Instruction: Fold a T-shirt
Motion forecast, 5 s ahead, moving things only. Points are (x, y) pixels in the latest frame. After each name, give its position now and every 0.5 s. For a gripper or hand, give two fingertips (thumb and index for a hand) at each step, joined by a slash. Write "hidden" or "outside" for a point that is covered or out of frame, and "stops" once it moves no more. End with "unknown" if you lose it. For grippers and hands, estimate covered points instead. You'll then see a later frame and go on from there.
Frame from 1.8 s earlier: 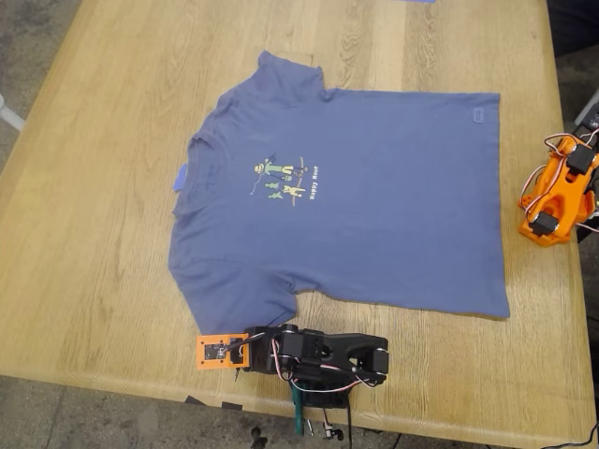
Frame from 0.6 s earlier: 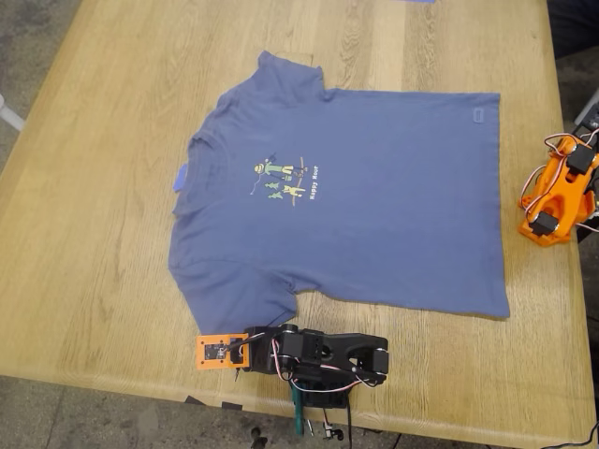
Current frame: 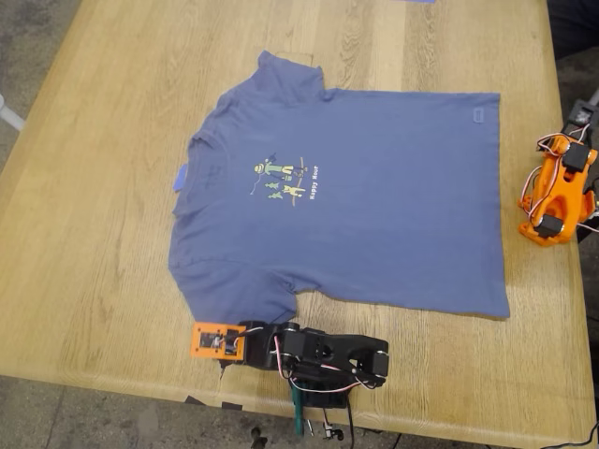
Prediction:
left gripper: (222, 362)/(222, 354) (204, 339)/(210, 323) (178, 293)/(191, 273) (175, 250)/(191, 232) (165, 237)/(184, 220) (159, 226)/(179, 209) (169, 223)/(185, 209) (183, 223)/(189, 214) (193, 216)/(198, 209) (201, 204)/(207, 197) (215, 191)/(220, 185)
right gripper: (548, 146)/(552, 142) (532, 122)/(538, 116) (483, 108)/(490, 100) (417, 136)/(430, 113) (374, 151)/(382, 128) (337, 170)/(342, 146) (330, 201)/(332, 176) (331, 224)/(334, 201) (328, 229)/(331, 206) (326, 228)/(329, 208) (321, 223)/(324, 207)

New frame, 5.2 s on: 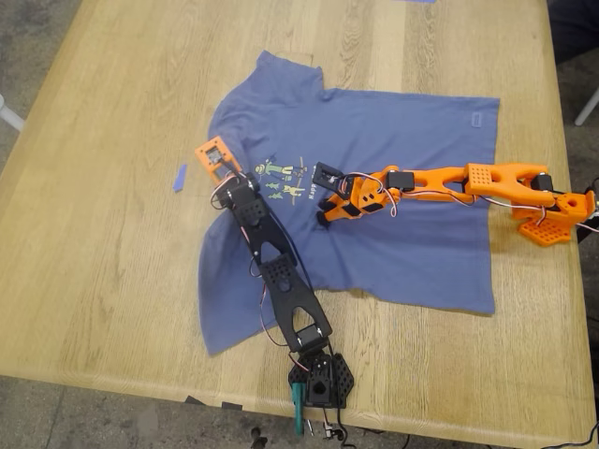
blue T-shirt: (343, 201) (349, 190) (359, 182) (371, 177) (382, 172) (386, 172) (387, 173) (387, 173) (385, 170) (384, 167) (381, 163)
left gripper: (222, 186)/(227, 181) (257, 167)/(264, 163) (307, 169)/(313, 167) (366, 185)/(372, 185) (425, 201)/(431, 203) (445, 211)/(450, 215) (447, 223)/(458, 229) (419, 232)/(465, 249) (426, 226)/(458, 238) (432, 219)/(452, 228) (432, 210)/(441, 215)
right gripper: (318, 220)/(321, 206) (322, 201)/(325, 192) (332, 180)/(335, 174) (346, 158)/(349, 152) (359, 135)/(362, 130) (362, 131)/(365, 125) (362, 131)/(365, 125) (362, 130)/(365, 124) (364, 129)/(367, 124) stops

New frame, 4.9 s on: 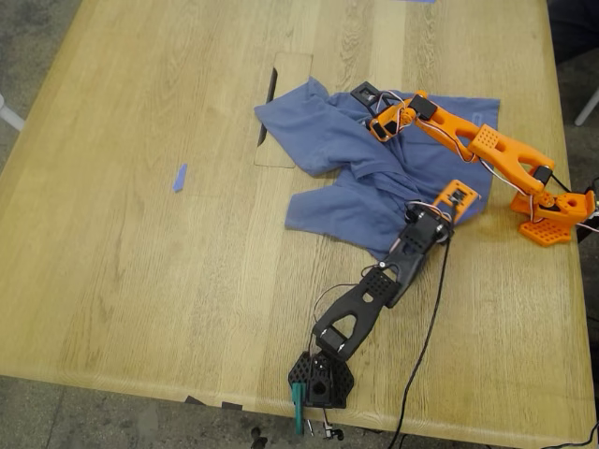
blue T-shirt: (383, 165) (375, 158) (367, 151) (363, 143) (374, 129) (383, 123) (390, 122) (416, 137) (455, 163) (493, 193) (492, 224)
left gripper: (437, 214)/(446, 220) (411, 193)/(420, 197) (385, 171)/(393, 174) (359, 150)/(367, 151) (333, 127)/(341, 127) (324, 119)/(333, 119) (327, 121)/(337, 122) (359, 134)/(369, 136) (412, 154)/(421, 159) (472, 187)/(479, 195) (487, 232)/(492, 240)
right gripper: (367, 128)/(370, 123) (369, 120)/(371, 114) (370, 111)/(372, 106) (377, 97)/(378, 91) (404, 57)/(405, 51) (429, 36)/(431, 29) (453, 28)/(456, 20) (491, 39)/(495, 31) (538, 62)/(542, 54) (579, 89)/(583, 80) (557, 111)/(558, 97)

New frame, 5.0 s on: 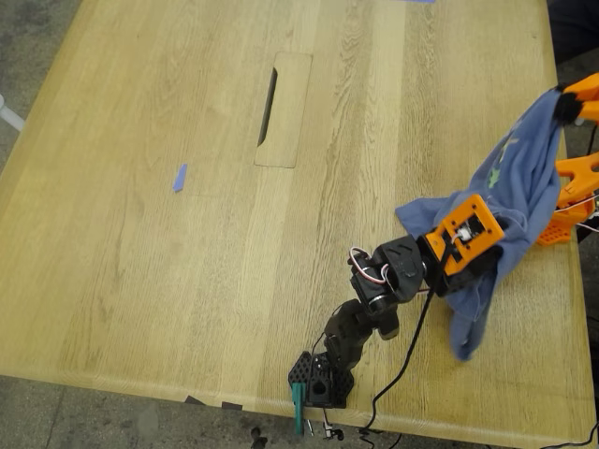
blue T-shirt: (492, 224) (455, 238) (439, 236) (422, 226) (404, 212) (392, 197) (378, 179) (378, 177) (382, 181) (393, 191) (403, 198)
left gripper: (487, 232)/(492, 240) (446, 192)/(453, 197) (393, 186)/(401, 189) (353, 173)/(360, 175) (320, 156)/(328, 157) (302, 152)/(309, 153) (290, 143)/(298, 143) (293, 149)/(301, 149) (300, 157)/(308, 157) (329, 176)/(336, 178) (355, 199)/(363, 202)
right gripper: (557, 111)/(558, 97) (510, 146)/(511, 134) (466, 146)/(468, 136) (432, 136)/(435, 127) (404, 118)/(408, 111) (390, 105)/(395, 97) (381, 88)/(386, 81) (382, 85)/(386, 77) (395, 89)/(398, 82) (421, 107)/(423, 99) (448, 134)/(450, 127)

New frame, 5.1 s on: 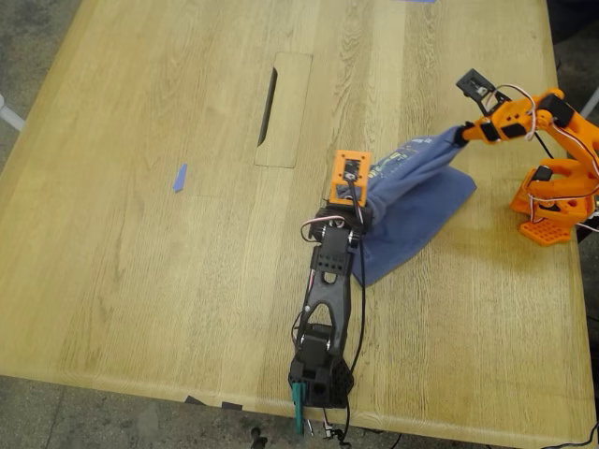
blue T-shirt: (405, 199) (406, 205) (407, 212) (408, 218) (407, 221) (407, 224) (406, 227) stops
left gripper: (360, 203)/(368, 207) (375, 229)/(382, 233) (389, 255)/(395, 259) (403, 281)/(409, 285) (398, 283)/(410, 294) (393, 286)/(412, 303) (387, 289)/(413, 311) (389, 271)/(412, 290) (391, 254)/(412, 269) (393, 234)/(411, 245) (394, 209)/(404, 214)
right gripper: (454, 140)/(456, 133) (461, 157)/(462, 149) (468, 173)/(469, 165) (475, 190)/(475, 181) (477, 194)/(479, 181) (479, 198)/(482, 181) (480, 202)/(486, 181) (477, 198)/(481, 179) (474, 195)/(477, 177) (465, 192)/(467, 176) (433, 191)/(433, 181)
human hand: outside outside outside outside outside outside (548, 3)/(550, 11) (549, 6)/(553, 16) (549, 9)/(555, 21) stops

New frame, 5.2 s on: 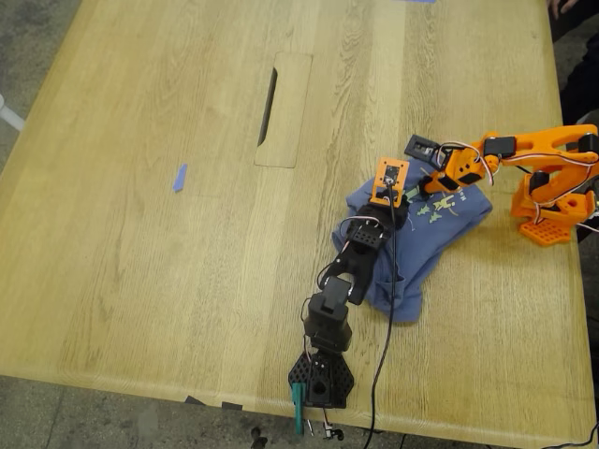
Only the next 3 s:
left gripper: (394, 198)/(402, 201) (375, 217)/(383, 220) (413, 200)/(420, 204) (394, 202)/(401, 204) (350, 212)/(357, 213) (279, 244)/(286, 241) (225, 303)/(229, 297)
right gripper: (420, 191)/(419, 183) (444, 169)/(442, 164) (441, 175)/(439, 169) (443, 174)/(441, 168) (454, 166)/(453, 160) (499, 145)/(501, 139) (548, 148)/(552, 143)

